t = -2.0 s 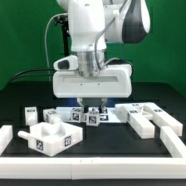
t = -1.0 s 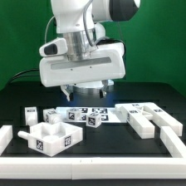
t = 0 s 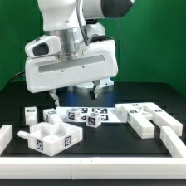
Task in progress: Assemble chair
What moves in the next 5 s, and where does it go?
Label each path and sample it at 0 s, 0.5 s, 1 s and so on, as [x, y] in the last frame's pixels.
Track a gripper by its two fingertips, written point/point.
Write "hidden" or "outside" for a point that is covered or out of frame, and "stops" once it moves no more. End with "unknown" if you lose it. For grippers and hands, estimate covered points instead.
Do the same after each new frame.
white chair seat: [54, 138] [54, 138] [54, 138] [54, 138] [59, 138] [72, 139] [97, 142] [136, 148] [148, 149] [152, 150] [151, 150]
gripper: [62, 105]/[90, 99] [47, 119]/[74, 109] [35, 127]/[62, 116] [22, 146]/[48, 133] [24, 147]/[41, 137] [37, 141]/[38, 141] [71, 144]/[72, 143] [111, 150]/[112, 150] [123, 150]/[124, 150] [119, 151]/[128, 150] [85, 123]/[116, 118]

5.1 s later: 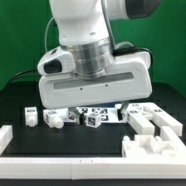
white threaded chair leg: [53, 118] [53, 118] [53, 118] [53, 118] [53, 118] [53, 118] [56, 119] [59, 120] [62, 121] [62, 121] [62, 123]
gripper: [85, 124]/[117, 120] [73, 117]/[104, 113] [65, 114]/[94, 110] [46, 114]/[72, 109] [42, 117]/[68, 112] [41, 121]/[65, 117] [48, 121]/[59, 119] [57, 122]/[67, 119] [59, 125]/[68, 121] [62, 123]/[67, 119] [66, 125]/[64, 120]

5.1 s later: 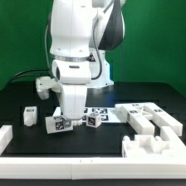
white threaded chair leg: [62, 124] [60, 126] [58, 127] stops
gripper: [66, 125]/[64, 120] [67, 126]/[58, 121] [64, 126]/[53, 122] [63, 123]/[48, 112] [57, 125]/[50, 112] [46, 122]/[58, 112] [40, 121]/[62, 114] [39, 119]/[66, 116] [39, 120]/[66, 120] [41, 121]/[67, 120] [43, 121]/[69, 120]

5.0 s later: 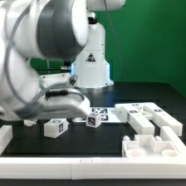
white threaded chair leg: [57, 127] [57, 127] [57, 127] [55, 126] [62, 115] [72, 103] [84, 99] [109, 100] [136, 106] [146, 110] [164, 119]
gripper: [43, 121]/[69, 120] [40, 126]/[65, 126] [41, 122]/[65, 126] [46, 123]/[61, 125] [53, 107]/[65, 108] [63, 100]/[76, 100] [85, 89]/[99, 89] [102, 92]/[117, 92] [127, 98]/[143, 97] [147, 104]/[163, 103] [160, 111]/[175, 110]

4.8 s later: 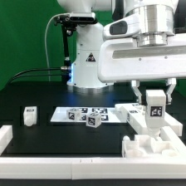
white threaded chair leg: [155, 113] [176, 127] [173, 131] [174, 136] [174, 137] [174, 137] [174, 137] [173, 137] stops
gripper: [148, 105]/[164, 104] [168, 117]/[183, 116] [163, 122]/[178, 121] [164, 127]/[179, 126] [165, 128]/[180, 127] [157, 126]/outside [156, 129]/outside [168, 127]/[183, 129] [171, 127]/[180, 131] [161, 125]/outside [155, 127]/outside

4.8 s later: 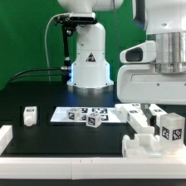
gripper: [156, 126]/outside [155, 127]/outside [166, 125]/[182, 127] [170, 125]/[179, 129] [166, 123]/[183, 130] [158, 123]/outside [159, 126]/outside [166, 126]/[179, 130] [167, 126]/[171, 131] [162, 124]/outside [159, 127]/outside

